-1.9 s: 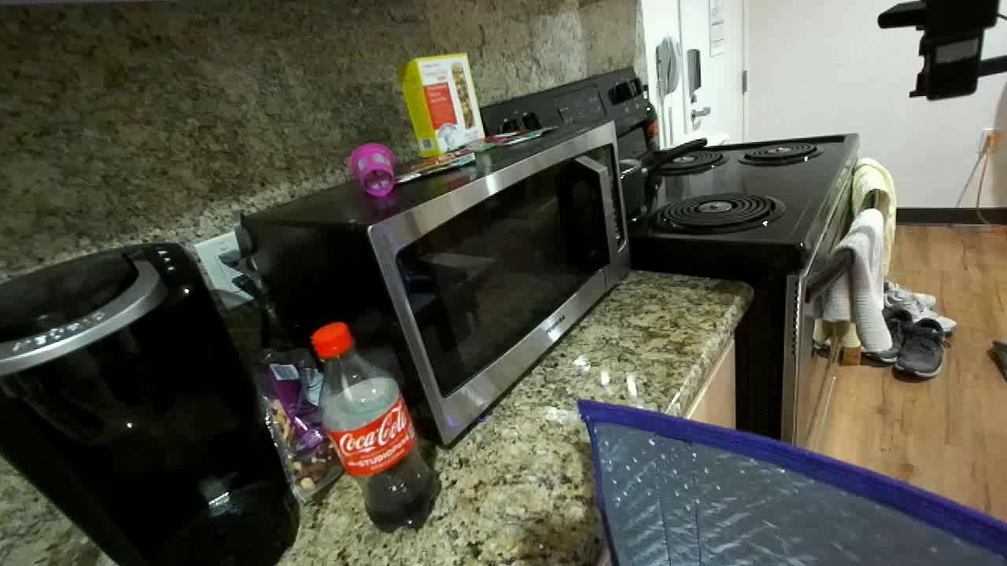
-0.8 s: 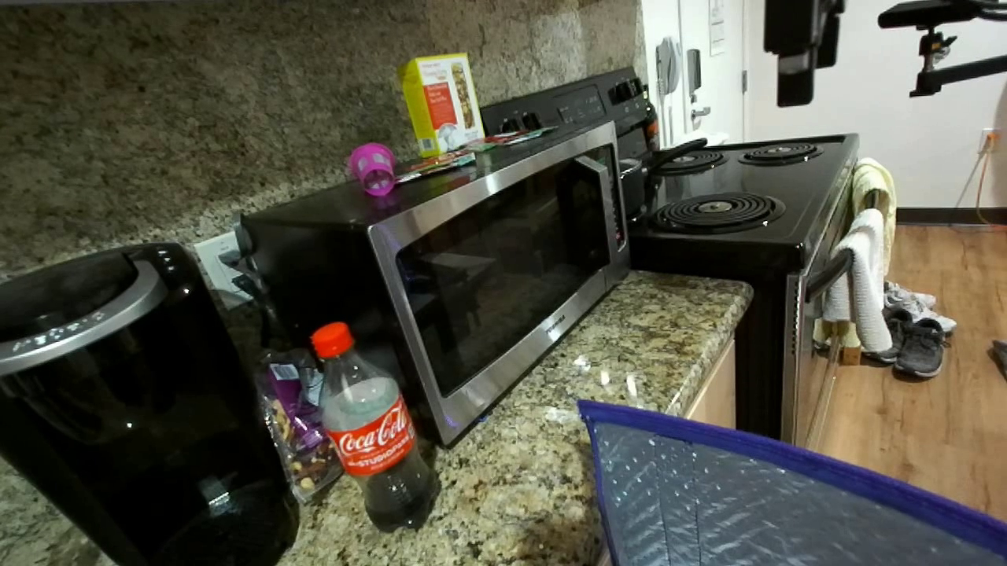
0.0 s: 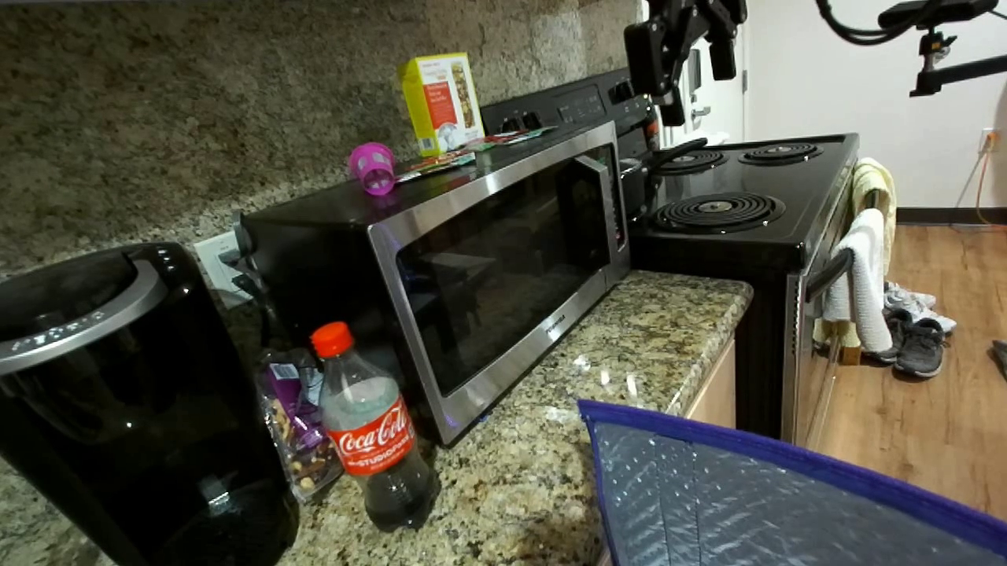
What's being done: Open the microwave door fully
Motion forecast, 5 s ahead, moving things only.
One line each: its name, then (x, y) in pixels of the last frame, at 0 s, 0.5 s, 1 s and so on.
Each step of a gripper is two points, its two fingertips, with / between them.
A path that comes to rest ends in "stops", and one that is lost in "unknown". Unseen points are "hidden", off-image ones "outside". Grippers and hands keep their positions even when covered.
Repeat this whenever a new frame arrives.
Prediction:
gripper: (723, 78)/(676, 121) (714, 93)/(659, 132) (679, 122)/(631, 150) (667, 138)/(639, 169) (662, 139)/(635, 170) (639, 141)/(608, 167) (620, 171)/(591, 187) (619, 171)/(593, 188) (610, 166)/(596, 186) (606, 174)/(599, 184) (624, 142)/(615, 152)

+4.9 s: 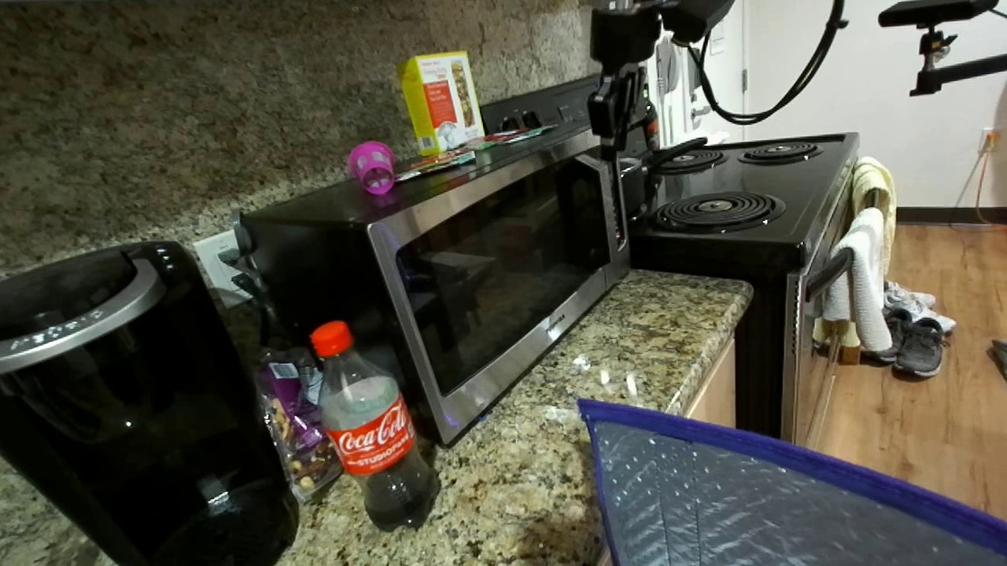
microwave door: (513, 263) (513, 263) (513, 263) (513, 263) (513, 263) (513, 263) (513, 263) (514, 264) (518, 266) (528, 270) (538, 274)
gripper: (618, 151)/(609, 161) (662, 103)/(645, 116) (673, 115)/(642, 136) (643, 145)/(612, 165) (620, 170)/(589, 189) (597, 176)/(572, 190) (593, 180)/(581, 187) (593, 180)/(582, 186) (615, 179)/(603, 185) (659, 148)/(635, 161) (704, 101)/(676, 126)

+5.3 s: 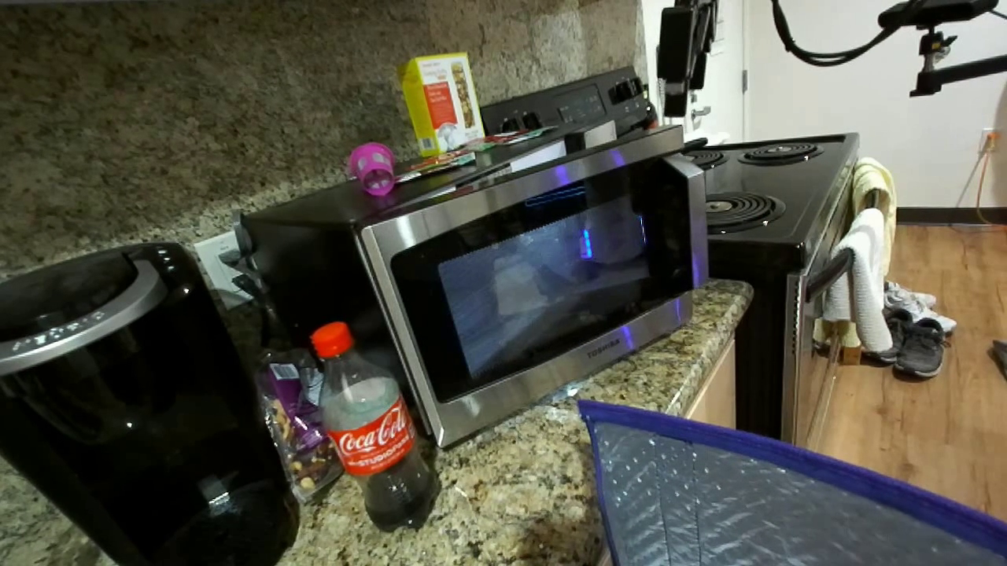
microwave door: (543, 275) (543, 275) (543, 275) (544, 276) (550, 279) (558, 282) (568, 287) (572, 289) stops
gripper: (694, 90)/(675, 115) (642, 70)/(610, 91) (642, 105)/(604, 129) (670, 108)/(630, 136) (694, 97)/(653, 128) (702, 108)/(660, 137) (708, 133)/(669, 160) (692, 119)/(649, 141) (677, 113)/(630, 128) (695, 140)/(649, 161) (711, 142)/(669, 168)

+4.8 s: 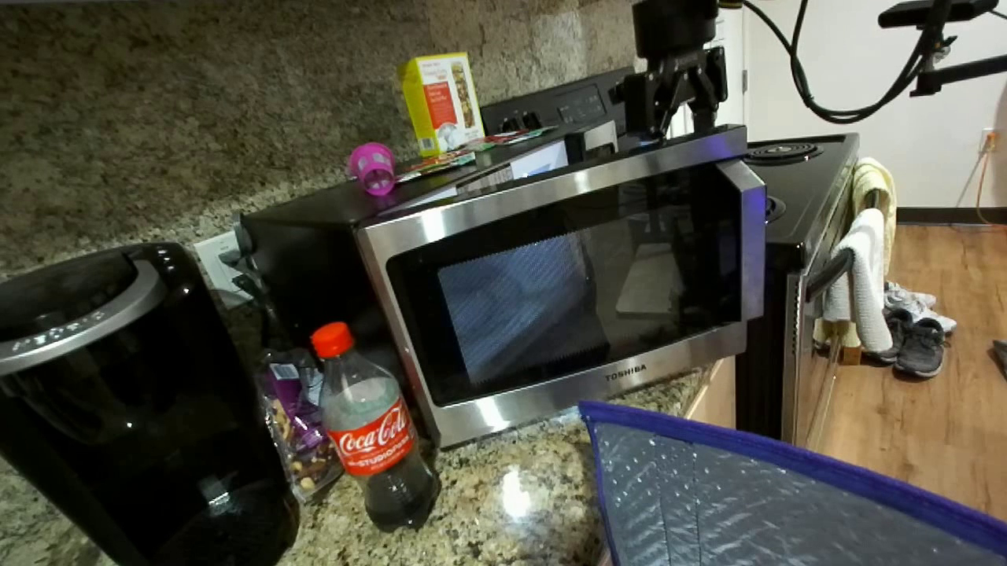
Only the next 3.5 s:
microwave door: (570, 288) (586, 297) (600, 306) (613, 315) (623, 323) stops
gripper: (704, 147)/(661, 171) (722, 131)/(685, 159) (725, 137)/(714, 159) (711, 163)/(736, 167) (717, 181)/(784, 169) (706, 152)/(748, 144) (714, 96)/(716, 95) (748, 38)/(725, 55)

